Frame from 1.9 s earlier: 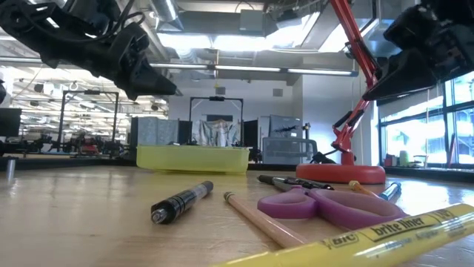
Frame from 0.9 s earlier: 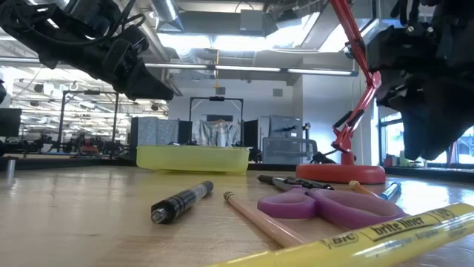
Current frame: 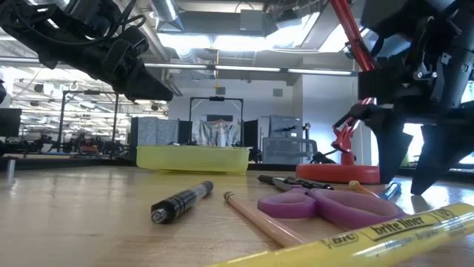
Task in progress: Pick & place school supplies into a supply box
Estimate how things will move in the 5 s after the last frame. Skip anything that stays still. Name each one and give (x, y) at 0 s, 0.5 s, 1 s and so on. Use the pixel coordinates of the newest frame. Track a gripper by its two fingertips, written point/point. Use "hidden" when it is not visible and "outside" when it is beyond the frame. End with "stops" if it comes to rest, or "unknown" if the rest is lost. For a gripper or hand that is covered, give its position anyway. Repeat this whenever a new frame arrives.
blue pen: (386, 195) (375, 193) (383, 171) (377, 142) (316, 90) (255, 37) (243, 26) (243, 26) (243, 26) (243, 30) (241, 40)
orange pencil: (372, 195) (347, 193) (341, 194) (337, 194) stops
black pen: (307, 184) (305, 184) (299, 184) (293, 183) stops
purple scissors: (327, 202) (321, 202) (319, 202) stops
tan wooden pencil: (268, 223) (268, 223) (262, 223) (258, 223) stops
robot's left gripper: (173, 98)/(172, 96) (173, 98)/(172, 96) (172, 99)/(173, 96) (175, 91)/(174, 88) (199, 61)/(196, 58) (229, 19)/(226, 13) (231, 13)/(227, 7) outside outside outside outside
robot's right gripper: (411, 198)/(384, 187) (417, 204)/(403, 200) (422, 197)/(417, 196) (411, 145)/(408, 145) (276, 18)/(275, 19) (243, 28)/(243, 29) (241, 26)/(241, 28) (241, 26)/(241, 28) (241, 26)/(241, 28) (242, 30)/(242, 32) (246, 36)/(245, 40)

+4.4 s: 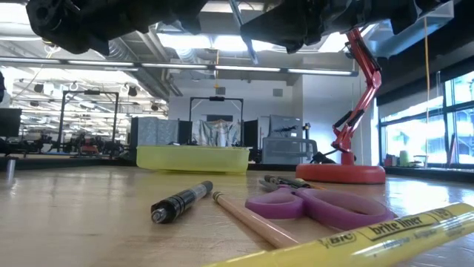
blue pen: (244, 28) (241, 38) (234, 59) (213, 117) (202, 137) (195, 150) (194, 153) (194, 153) (194, 153) (194, 153) hidden
orange pencil: (337, 194) (337, 194) (337, 194) (337, 194) (337, 194) (337, 194) (337, 194) (337, 194) (339, 195) (364, 200) (378, 197)
yellow-green plastic box: (193, 159) (193, 159) (193, 159) (193, 159) (192, 160) (187, 163) (184, 163) (184, 163) (184, 163) (184, 163) (184, 159)
robot's left gripper: outside outside (235, 35)/(235, 35) (223, 96)/(223, 96) (211, 133)/(212, 133) (207, 152)/(208, 152) (205, 162)/(205, 162) stops
robot's right gripper: (242, 30)/(242, 31) (243, 31)/(242, 33) (264, 81)/(265, 87) (270, 90)/(271, 96) (274, 97)/(275, 102) (290, 104)/(287, 113) (303, 123)/(309, 137) (295, 164)/(304, 172) (298, 185)/(308, 189) (301, 188)/(310, 190) (306, 190)/(314, 191)

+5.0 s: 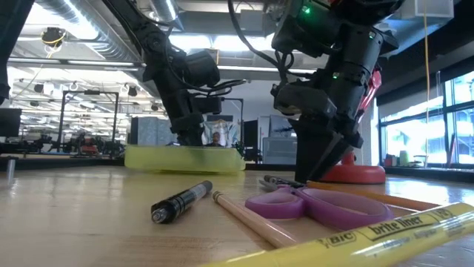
orange pencil: (378, 197) (389, 195) (391, 181) (349, 134) (307, 87) (270, 46) (255, 30) (242, 15) (248, 21) (248, 24) (246, 32)
robot's left gripper: (203, 161)/(204, 162) (209, 157)/(210, 158) (212, 132)/(214, 133) (213, 83)/(215, 80) (209, 75)/(210, 68) (211, 73)/(207, 64) (230, 63)/(224, 55) (252, 51)/(247, 42) (252, 5)/outside outside outside
robot's right gripper: (306, 190)/(314, 191) (309, 192)/(315, 192) (312, 192)/(313, 192) (308, 166)/(308, 166) (259, 60)/(259, 63) outside outside outside outside outside outside

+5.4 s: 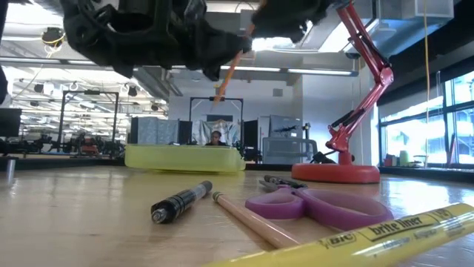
orange pencil: (237, 58) (207, 104) (195, 130) (188, 147) hidden hidden hidden hidden hidden hidden hidden
black pen: (293, 183) (293, 183) (293, 183) (293, 183) (293, 183) (293, 183) (293, 183) (298, 183) (304, 183) stops
purple scissors: (316, 202) (316, 202) (316, 202) (316, 202) (316, 202) (316, 202) (322, 203) (326, 203) stops
robot's left gripper: (253, 49)/(252, 48) (213, 113)/(213, 113) (196, 131)/(196, 131) (189, 156)/(189, 156) (187, 161)/(187, 161) (187, 161)/(188, 161) (189, 160)/(189, 160) (194, 144)/(194, 143) (199, 130)/(199, 129) stops
robot's right gripper: (259, 16)/(256, 31) (287, 52)/(283, 66) (293, 55)/(288, 68) (293, 60)/(289, 73) (282, 125)/(287, 132) (283, 163)/(291, 166) (281, 181)/(288, 181) (287, 186)/(294, 186) (299, 189)/(300, 189) (303, 192)/(304, 191) (303, 192)/(303, 191)

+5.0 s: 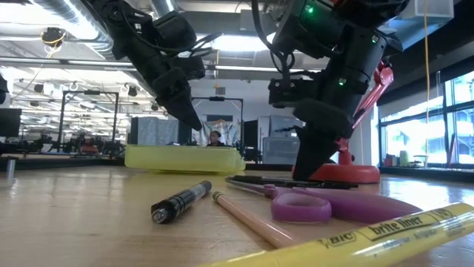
black pen: (307, 183) (282, 142) (256, 101) (221, 48) (221, 9) (221, 5) (220, 9) (218, 12) (219, 18) (221, 40) (224, 85)
robot's left gripper: (200, 129)/(200, 128) (213, 118)/(213, 116) (220, 92)/(218, 88) (206, 69)/(202, 64) (210, 51)/(206, 47) (213, 56)/(206, 49) (211, 22)/(200, 9) outside outside (219, 0)/outside (241, 78)/(241, 78)
robot's right gripper: (303, 192)/(303, 191) (308, 171)/(309, 170) (247, 96)/(248, 97) (218, 47)/(219, 50) outside outside outside outside (208, 0)/(208, 3) (219, 41)/(220, 47) (263, 108)/(265, 112)

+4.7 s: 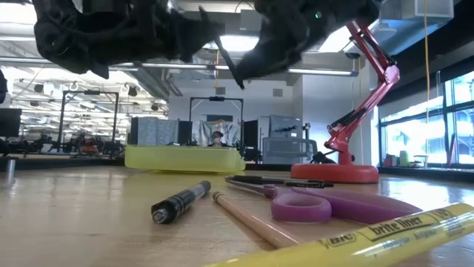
black pen: (221, 48) (226, 110) (199, 117) (188, 145) (191, 153) hidden hidden hidden hidden hidden hidden
black pen with rubber grip: (280, 182) (280, 182) (280, 182) (280, 182) (280, 182) (280, 182) (280, 182) (280, 182) (277, 182) (277, 175) (277, 171)
robot's left gripper: (225, 30)/(225, 29) (238, 97)/(238, 97) (213, 112)/(213, 112) (203, 143)/(203, 143) (195, 163)/(195, 163) (195, 163)/(195, 163) (200, 149)/(201, 151) (208, 117)/(209, 117) (210, 104)/(213, 102) (207, 89)/(209, 84) (199, 96)/(200, 90)
robot's right gripper: (235, 75)/(237, 80) (275, 118)/(276, 121) (279, 122)/(280, 123) (296, 132)/(295, 133) (309, 158)/(308, 157) (310, 164)/(305, 166) (307, 183)/(303, 180) (309, 191)/(306, 188) (314, 194)/(312, 193) (308, 185)/(307, 184) (295, 151)/(294, 151)

